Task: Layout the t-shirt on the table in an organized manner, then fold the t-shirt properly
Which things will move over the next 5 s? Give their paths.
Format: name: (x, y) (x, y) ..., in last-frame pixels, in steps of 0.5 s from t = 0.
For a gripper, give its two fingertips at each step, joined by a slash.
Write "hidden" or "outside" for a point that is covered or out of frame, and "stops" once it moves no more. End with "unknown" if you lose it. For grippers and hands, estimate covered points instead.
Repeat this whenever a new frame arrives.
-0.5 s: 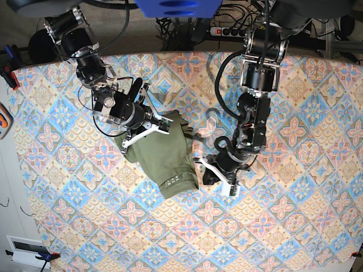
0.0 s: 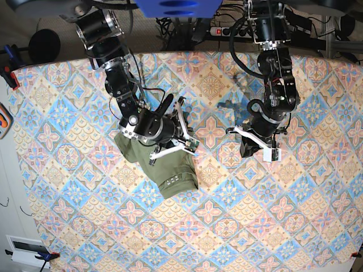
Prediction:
olive green t-shirt: (163, 155) (160, 155) (157, 155) (135, 162) (123, 166) (120, 167) (118, 168) (119, 168) stops
robot's left gripper: (238, 150)/(238, 150) (240, 131)/(240, 131) (242, 130)/(242, 130) (243, 132)/(242, 132) (243, 132)/(243, 132) (243, 130)/(242, 130) (243, 129)/(242, 129) (243, 128)/(242, 128) (245, 127)/(245, 127) (260, 103)/(260, 103) (286, 57)/(285, 57)
robot's right gripper: (180, 136)/(179, 136) (183, 141)/(183, 142) (176, 143)/(175, 143) (148, 154)/(148, 154) (128, 160)/(128, 160) (122, 170)/(121, 170) (117, 137)/(117, 137) (129, 130)/(128, 130) (133, 138)/(133, 139) (111, 112)/(111, 112) (75, 51)/(75, 51)

